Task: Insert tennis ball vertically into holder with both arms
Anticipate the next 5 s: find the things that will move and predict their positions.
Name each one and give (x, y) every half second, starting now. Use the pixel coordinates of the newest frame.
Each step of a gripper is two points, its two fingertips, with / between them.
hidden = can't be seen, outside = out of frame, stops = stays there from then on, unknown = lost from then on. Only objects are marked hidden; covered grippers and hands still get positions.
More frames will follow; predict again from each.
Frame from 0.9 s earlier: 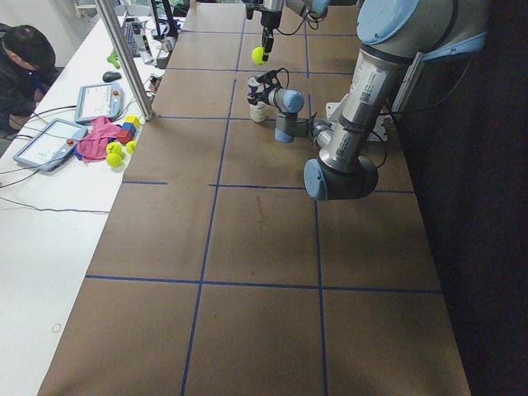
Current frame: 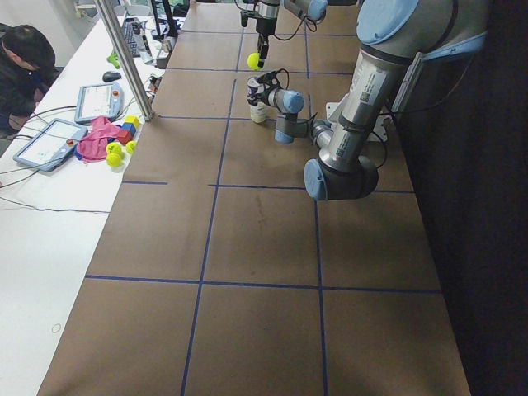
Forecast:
yellow tennis ball: (255, 61) hidden hidden (260, 102) stops
robot's left gripper: (249, 97)/(262, 90) (250, 97)/(263, 91) (250, 97)/(264, 90) (249, 96)/(265, 87) (249, 84)/(265, 76) (249, 70)/(266, 61) (240, 66)/(257, 57) (228, 69)/(245, 62) (206, 87)/(225, 83) (182, 119)/(203, 115) (167, 177)/(188, 162)
robot's right gripper: (260, 69)/(259, 63) (260, 69)/(259, 60) (261, 68)/(259, 59) (258, 62)/(256, 54) (249, 52)/(248, 44) (244, 44)/(242, 36) (239, 23)/(234, 15) (245, 3)/outside outside outside outside

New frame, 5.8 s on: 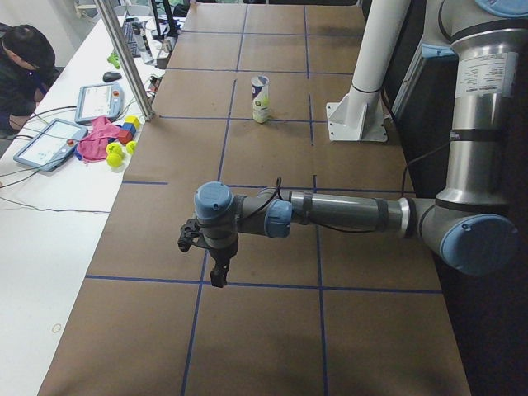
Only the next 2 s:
robot's left gripper: (222, 282)/(231, 255) (231, 287)/(240, 259) stops

